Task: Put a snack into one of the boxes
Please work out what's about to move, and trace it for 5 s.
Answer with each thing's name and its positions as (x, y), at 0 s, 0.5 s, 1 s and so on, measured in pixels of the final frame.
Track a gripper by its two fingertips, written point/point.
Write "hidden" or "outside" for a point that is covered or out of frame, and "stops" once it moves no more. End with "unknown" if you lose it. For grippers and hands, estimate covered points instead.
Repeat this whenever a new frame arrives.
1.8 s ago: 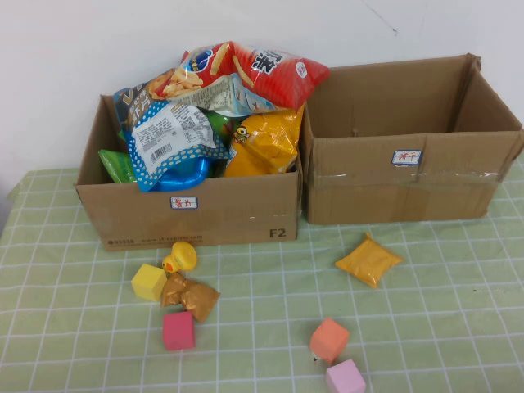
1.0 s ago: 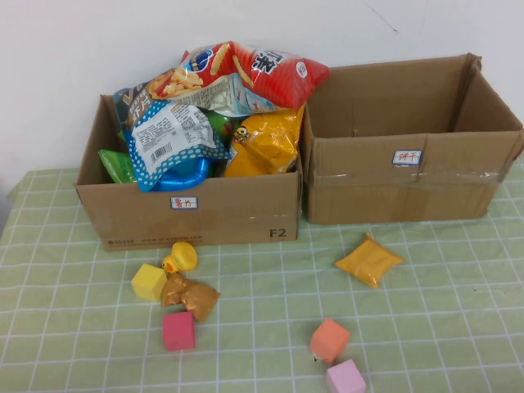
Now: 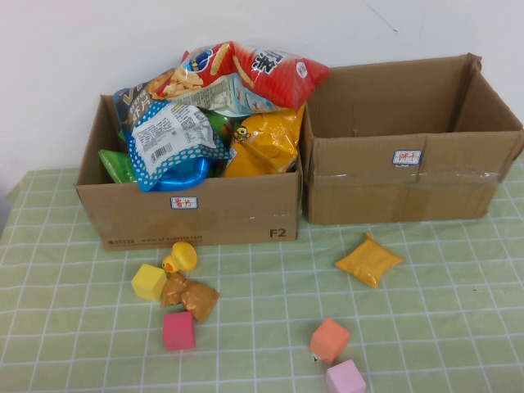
robot's left gripper: outside outside outside outside outside outside outside outside (62, 319)/(63, 319) (150, 273)/(150, 273) (188, 280)/(196, 283)

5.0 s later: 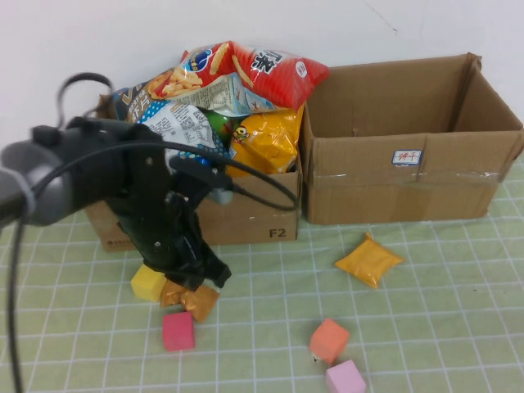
brown snack packet: (190, 296) (190, 296) (190, 296) (190, 296) (190, 296) (190, 296) (190, 296) (190, 296) (177, 298) (176, 302) (252, 266)
red cube: (178, 331) (191, 335) (203, 339) (212, 341) (215, 341) (218, 341) (215, 343) (210, 340) (211, 343) stops
yellow cube: (149, 282) (149, 282) (149, 282) (149, 282) (149, 282) (149, 282) (149, 282) (149, 282) (136, 289) (135, 294) (138, 304)
robot's left gripper: (188, 280)/(196, 283) (168, 275)/(193, 301) (211, 299)/(219, 331) (222, 310)/(223, 329) (162, 243)/(179, 277) (188, 280)/(196, 320) (184, 301)/(194, 340) (193, 277)/(199, 316) (191, 295)/(193, 326) (189, 300)/(191, 320) (217, 285)/(219, 295)

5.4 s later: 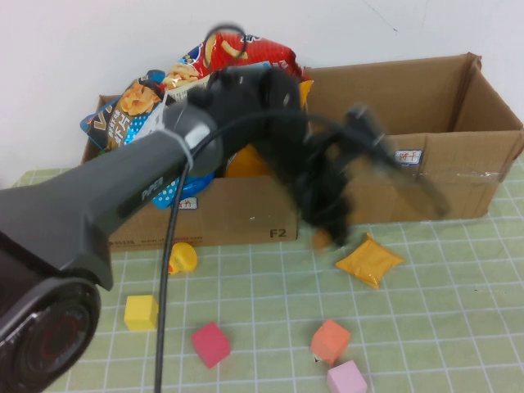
brown snack packet: (327, 229) (387, 64) hidden hidden hidden hidden hidden hidden hidden hidden hidden
robot's left gripper: (355, 214)/(359, 220) (402, 10)/(411, 11) (353, 42)/(396, 53) outside (291, 133)/(292, 133) (206, 118)/(207, 118) (94, 273)/(94, 273) (34, 353)/(34, 354) outside outside outside
robot's right gripper: outside outside outside outside outside outside outside (445, 291)/(463, 283) (378, 273)/(418, 250) (365, 280)/(400, 255) (357, 284)/(390, 257)

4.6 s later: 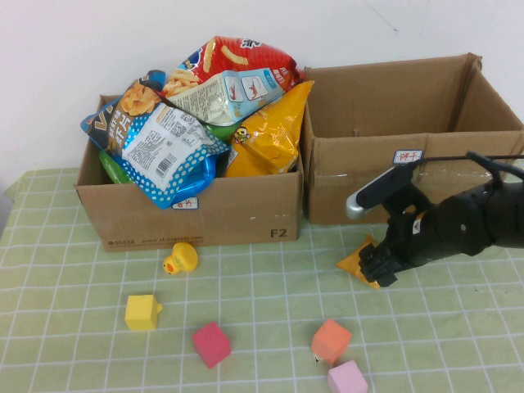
small orange snack packet: (369, 261) (367, 258) (363, 254) (361, 244) (359, 233) (370, 129) (375, 86) (370, 143) (377, 145) stops
robot's right gripper: (363, 283)/(397, 257) (355, 285)/(388, 259) (350, 286)/(382, 262) (351, 285)/(374, 268) (345, 267)/(372, 255) (351, 151)/(382, 139) (374, 90)/(407, 92) (351, 83)/(391, 86) (331, 19)/(343, 17) (411, 78)/(412, 77) outside

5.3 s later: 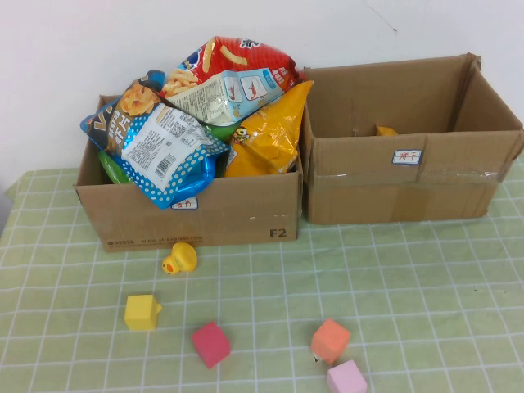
robot's left gripper: outside outside (11, 365)/(11, 365) (16, 373)/(16, 373) outside outside outside stops

